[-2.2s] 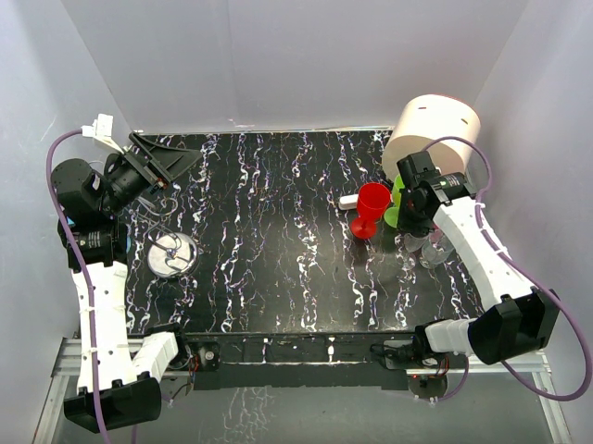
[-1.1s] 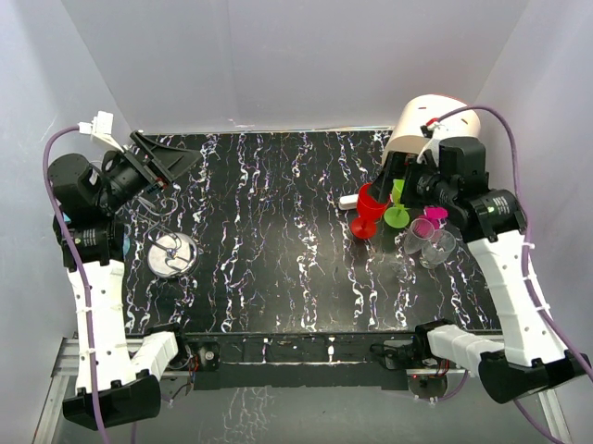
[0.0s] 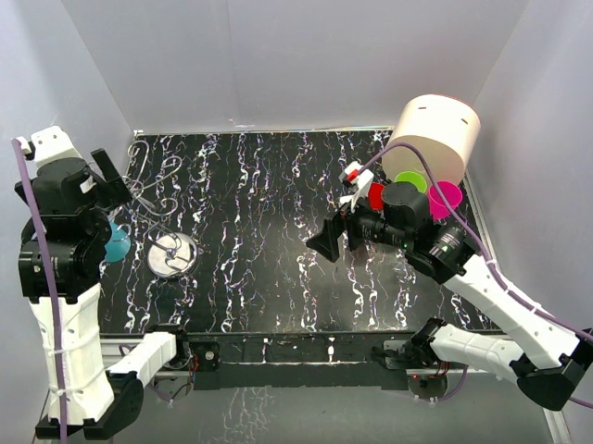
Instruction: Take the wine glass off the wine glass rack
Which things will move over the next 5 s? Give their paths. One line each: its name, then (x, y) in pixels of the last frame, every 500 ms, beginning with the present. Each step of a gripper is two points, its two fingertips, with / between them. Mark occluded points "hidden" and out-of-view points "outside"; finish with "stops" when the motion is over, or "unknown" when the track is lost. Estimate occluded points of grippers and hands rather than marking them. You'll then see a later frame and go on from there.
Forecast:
robot's left gripper: (64, 201)/(108, 181) (74, 209)/(104, 201) (83, 207)/(105, 205) (81, 208)/(100, 207) (82, 209)/(98, 209) (85, 208)/(94, 208) (87, 207)/(91, 207) (83, 206)/(93, 206) (64, 197)/(106, 187) (77, 145)/(123, 132) (53, 162)/(93, 139)

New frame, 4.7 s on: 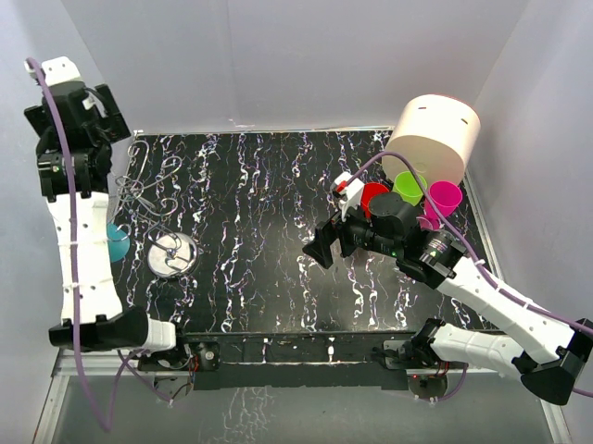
blue wine glass: (107, 236) (107, 236) (107, 236) (107, 236) (107, 236) (107, 236) (105, 234) (101, 231) (100, 226) (102, 217) (104, 229)
robot's left gripper: (65, 138)/(108, 123) (40, 196)/(80, 166) (38, 226)/(73, 191) (47, 229)/(83, 196) (52, 233)/(87, 200) (58, 233)/(91, 203) (61, 229)/(89, 204) (57, 225)/(85, 201) (52, 219)/(81, 195) (58, 206)/(89, 185) (68, 205)/(103, 188)
robot's right gripper: (303, 248)/(327, 224) (297, 258)/(319, 232) (295, 259)/(318, 231) (287, 259)/(312, 235) (286, 257)/(311, 234) (285, 258)/(309, 235) (285, 258)/(309, 235) (284, 258)/(308, 235) stops

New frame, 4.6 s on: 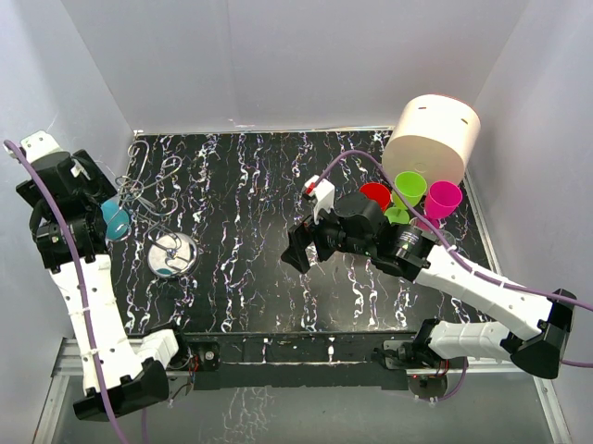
blue wine glass: (103, 216) (105, 233) (103, 250) hidden (82, 159) (120, 137) (197, 120) (244, 130) (258, 144) (273, 157) (304, 195)
robot's left gripper: (60, 204)/(93, 184) (70, 208)/(105, 191) (65, 237)/(98, 217) (27, 243)/(62, 217) outside/(43, 168) (63, 117)/(107, 107) (146, 93)/(172, 82) (196, 116)/(207, 101) (215, 133)/(217, 120) (223, 142)/(223, 127) (211, 151)/(221, 134)
robot's right gripper: (281, 256)/(306, 233) (280, 257)/(304, 233) (280, 256)/(304, 233) (280, 256)/(304, 233) (277, 254)/(302, 231) (270, 237)/(297, 217) (261, 213)/(290, 201) (270, 177)/(295, 172) (287, 147)/(298, 146) (281, 164)/(281, 164) (318, 183)/(319, 183)

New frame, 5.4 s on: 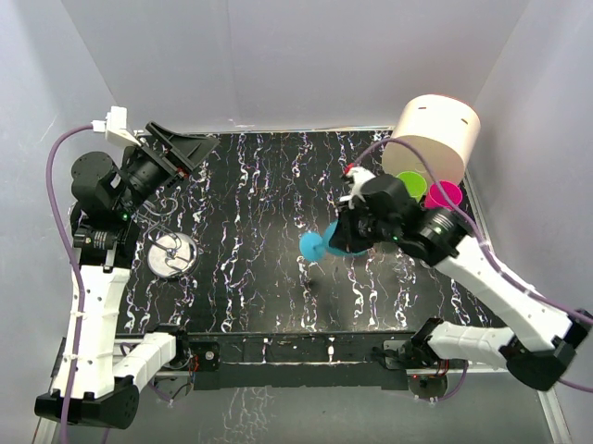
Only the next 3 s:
blue wine glass: (337, 241) (364, 243) (374, 244) stops
robot's left gripper: (202, 154)/(217, 139) (199, 161)/(216, 147) (192, 161)/(213, 148) (193, 161)/(214, 148) (159, 135)/(190, 123) (117, 137)/(153, 125) unknown
robot's right gripper: (331, 242)/(332, 242) (357, 247)/(359, 247) (361, 239)/(362, 239) (355, 242)/(370, 240) (350, 173)/(389, 167) (420, 140)/(466, 139) unknown

